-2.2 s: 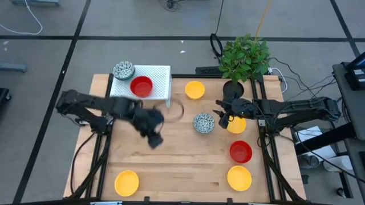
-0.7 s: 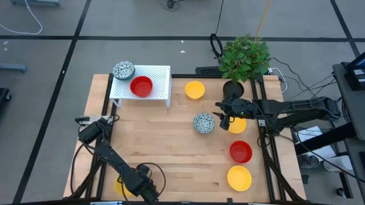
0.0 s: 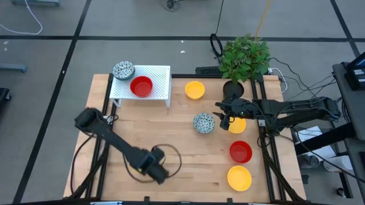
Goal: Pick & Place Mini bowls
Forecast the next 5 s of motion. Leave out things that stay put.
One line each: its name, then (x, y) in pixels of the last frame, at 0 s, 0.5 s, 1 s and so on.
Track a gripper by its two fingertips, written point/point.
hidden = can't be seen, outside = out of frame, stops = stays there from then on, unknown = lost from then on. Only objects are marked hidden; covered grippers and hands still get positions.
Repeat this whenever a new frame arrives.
yellow mini bowl: (139, 164) (158, 120) (173, 75) (159, 65) hidden (156, 68) (156, 68) (156, 68) hidden (156, 68) (156, 68)
robot's left gripper: (153, 167)/(154, 167) (176, 131)/(176, 132) (180, 88)/(180, 88) (164, 73)/(164, 73) (162, 75)/(162, 75) (161, 75)/(162, 76) (163, 67)/(166, 72) (162, 71)/(164, 76) (172, 87)/(174, 92) (194, 92)/(196, 97) (194, 94)/(196, 99)
robot's right gripper: (213, 112)/(215, 105) (214, 112)/(216, 106) (214, 109)/(217, 103) (213, 105)/(217, 99) (213, 104)/(217, 98) (213, 104)/(217, 98) (212, 101)/(216, 95) (206, 113)/(208, 107) (214, 113)/(217, 107) (218, 115)/(221, 109) (219, 113)/(222, 107)

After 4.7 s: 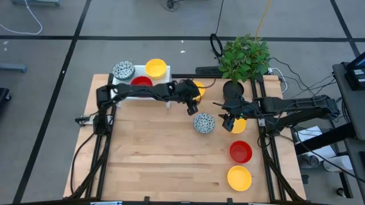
yellow mini bowl: (195, 90) (195, 90) (187, 96) (189, 86) (175, 62) (159, 64) (157, 67) hidden (152, 71) hidden hidden
robot's left gripper: (197, 96)/(198, 101) (194, 95)/(196, 99) (187, 101)/(188, 102) (192, 98)/(192, 98) (184, 72)/(184, 72) (156, 72)/(156, 72) (157, 70)/(157, 71) (161, 75)/(161, 75) (156, 75)/(158, 78) (154, 68)/(157, 73) (176, 85)/(178, 91)
robot's right gripper: (219, 115)/(222, 109) (218, 112)/(221, 106) (217, 110)/(220, 105) (218, 108)/(221, 102) (217, 104)/(222, 99) (215, 102)/(220, 97) (215, 102)/(219, 96) (214, 104)/(218, 98) (212, 106)/(216, 100) stops

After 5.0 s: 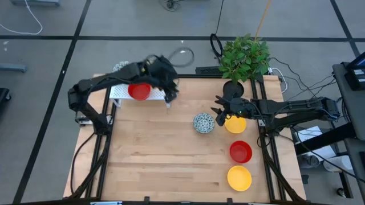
blue-and-white patterned bowl: (204, 123) (204, 123) (204, 123) (204, 121) (200, 116) (196, 103) (165, 74) (131, 65) (124, 66) stops
robot's left gripper: (176, 85)/(178, 91) (187, 114)/(187, 121) (204, 131)/(202, 137) (201, 126)/(201, 130) (202, 125)/(202, 126) (203, 121)/(203, 121) (174, 83)/(174, 84) (130, 65)/(131, 65) (127, 68)/(127, 68) (131, 71)/(131, 71) (132, 72)/(132, 73)
robot's right gripper: (211, 107)/(215, 102) (213, 120)/(215, 114) (219, 129)/(221, 122) (219, 130)/(221, 123) (219, 130)/(221, 123) (219, 130)/(221, 123) (218, 125)/(220, 119) (216, 118)/(218, 111) (213, 114)/(216, 108) stops

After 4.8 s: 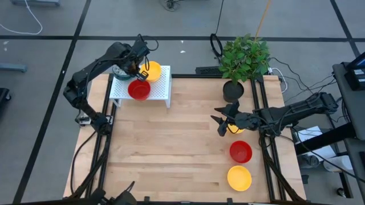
yellow mini bowl: (236, 123) (236, 123) (236, 123) (236, 123) (236, 123) (236, 123) (233, 123) (225, 123) (213, 124) (210, 125) (209, 125)
robot's left gripper: (133, 73)/(133, 73) (131, 72)/(133, 73) (128, 70)/(132, 74) (149, 71)/(153, 75) (176, 66)/(179, 70) (178, 69)/(180, 73) (178, 69)/(180, 73) (178, 72)/(180, 76) (179, 82)/(181, 87) (176, 97)/(178, 102) (187, 117)/(189, 122)
robot's right gripper: (211, 115)/(215, 109) (211, 115)/(215, 109) (211, 115)/(215, 109) (226, 118)/(230, 114) (225, 128)/(230, 125) (225, 131)/(229, 127) (226, 131)/(228, 128) (218, 133)/(218, 133) (207, 134)/(207, 134) (204, 135)/(205, 130) (216, 129)/(217, 124)

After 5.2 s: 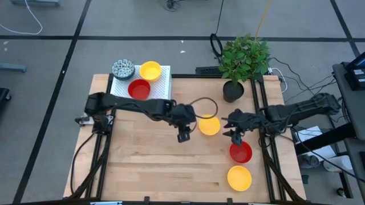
yellow mini bowl: (209, 125) (209, 125) (207, 125) (204, 116) (178, 78) (158, 65) (152, 68) (152, 69) (153, 70) stops
robot's left gripper: (190, 123)/(191, 129) (205, 127)/(204, 135) (202, 127)/(201, 134) (204, 128)/(204, 128) (188, 83)/(188, 83) (161, 70)/(161, 70) (156, 71)/(157, 71) (157, 72)/(157, 73) (162, 75)/(162, 75) (161, 70)/(166, 75) (169, 71)/(175, 78)
robot's right gripper: (223, 134)/(224, 128) (229, 139)/(229, 133) (231, 138)/(232, 132) (231, 138)/(232, 132) (225, 129)/(226, 123) (218, 127)/(220, 121) (216, 127)/(218, 122) (215, 126)/(217, 122) (215, 127)/(217, 122) (219, 131)/(221, 126) (242, 143)/(242, 137)

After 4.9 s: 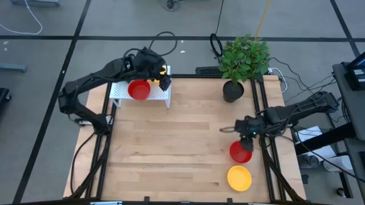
red mini bowl: (241, 152) (241, 152) (241, 154) (229, 149) (216, 144) (205, 138) (203, 134) stops
robot's left gripper: (165, 68)/(171, 75) (178, 78)/(183, 85) (180, 79)/(185, 87) (180, 80)/(185, 88) (180, 80)/(185, 88) (182, 87)/(186, 96) (177, 97)/(180, 106) (189, 115)/(188, 125) (202, 143)/(199, 152) (203, 136)/(202, 145) (194, 138)/(194, 145)
robot's right gripper: (238, 143)/(239, 137) (237, 145)/(236, 139) (234, 149)/(233, 145) (229, 147)/(229, 147) (215, 138)/(215, 138) (204, 130)/(204, 129) (201, 124)/(203, 119) (216, 128)/(217, 122) (229, 144)/(230, 138) (230, 149)/(230, 142) (232, 152)/(232, 146)

